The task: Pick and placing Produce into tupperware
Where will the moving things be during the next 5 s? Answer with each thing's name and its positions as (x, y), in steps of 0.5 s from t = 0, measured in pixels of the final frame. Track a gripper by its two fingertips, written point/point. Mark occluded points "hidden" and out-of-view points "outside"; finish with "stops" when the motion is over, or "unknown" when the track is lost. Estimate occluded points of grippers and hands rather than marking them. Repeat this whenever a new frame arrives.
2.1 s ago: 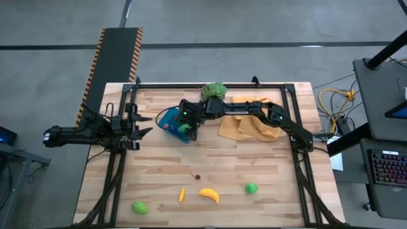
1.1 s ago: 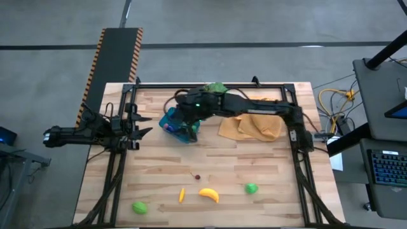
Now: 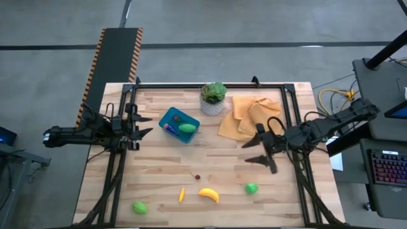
round green toy cabbage: (251, 188) (251, 188) (251, 188) (251, 188) (251, 188) (251, 188) (251, 188) (251, 188) (251, 188) (250, 187) (245, 179)
robot's right gripper: (244, 159)/(241, 147) (244, 168)/(239, 154) (243, 177)/(239, 159) (253, 187)/(253, 170) (256, 196)/(256, 178) (251, 198)/(252, 182) (250, 198)/(251, 181) (249, 195)/(250, 179) (249, 193)/(250, 180) (250, 192)/(250, 183) (242, 184)/(243, 175)

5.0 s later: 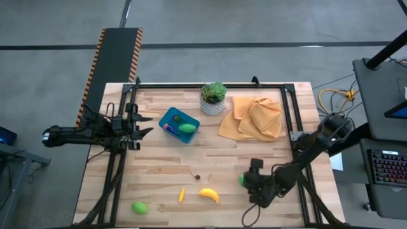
round green toy cabbage: (245, 179) (225, 159) (203, 139) (190, 125) (178, 121) stops
robot's right gripper: (242, 184)/(243, 175) (222, 163)/(223, 154) (201, 145)/(201, 135) (188, 128)/(189, 119) (175, 125)/(175, 117) (172, 124)/(173, 117) (172, 125)/(172, 117) (171, 126)/(172, 117) (167, 124)/(168, 115) (177, 133)/(174, 122) (210, 145)/(207, 132)

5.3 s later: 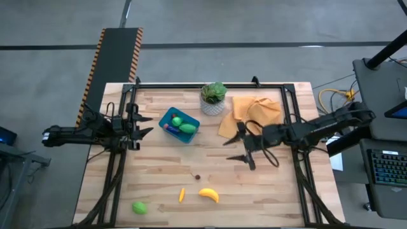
dark red cherry: (197, 177) (197, 177) (197, 177) (197, 177) (197, 177) (197, 177) (197, 177) (197, 177) (193, 174) (186, 163) (181, 139)
robot's right gripper: (226, 157)/(223, 145) (226, 166)/(223, 155) (209, 174)/(207, 163) (200, 180)/(198, 170) (199, 183)/(196, 174) (198, 182)/(195, 173) (197, 180)/(196, 173) (197, 179)/(196, 175) (196, 178)/(195, 176) (186, 164)/(185, 163) (179, 138)/(179, 137)

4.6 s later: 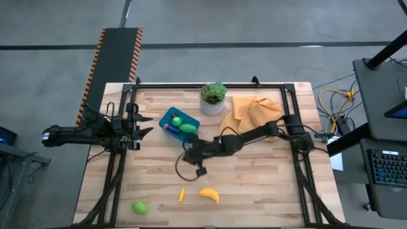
dark red cherry: (184, 158) (181, 134) hidden hidden hidden hidden hidden hidden hidden hidden hidden
robot's right gripper: (184, 160)/(183, 158) (179, 134)/(179, 132) (184, 124)/(184, 123) (190, 127)/(190, 125) (193, 124)/(193, 122) (194, 124)/(194, 123) (193, 130)/(193, 124) (176, 147)/(171, 138) (193, 158)/(185, 147) (228, 147)/(223, 135) (237, 132)/(236, 119)

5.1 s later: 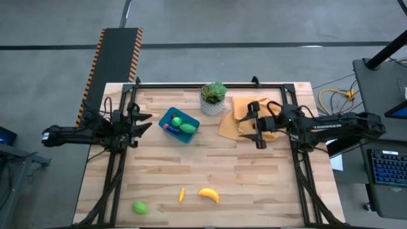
robot's left gripper: (152, 116)/(152, 123) (157, 118)/(157, 125) (156, 117)/(157, 124) (162, 122)/(162, 131) (171, 120)/(167, 137) (172, 135)/(166, 152) (165, 148)/(160, 164) (158, 165)/(154, 182) (150, 176)/(149, 193) (142, 183)/(143, 200) (137, 194)/(136, 211)
robot's right gripper: (237, 134)/(235, 122) (246, 137)/(243, 127) (245, 135)/(243, 125) (242, 135)/(240, 125) (242, 134)/(240, 124) (241, 131)/(240, 120) stops

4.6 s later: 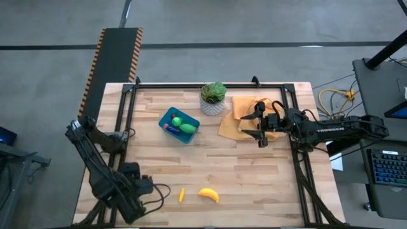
robot's left gripper: (141, 185)/(141, 202) (136, 195)/(136, 212) (136, 196)/(136, 213) (138, 203)/(136, 219) (139, 206)/(136, 222) (140, 203)/(137, 219) (143, 204)/(140, 219) (143, 204)/(140, 218) (143, 207)/(141, 217) (144, 207)/(142, 217) (149, 203)/(148, 213)

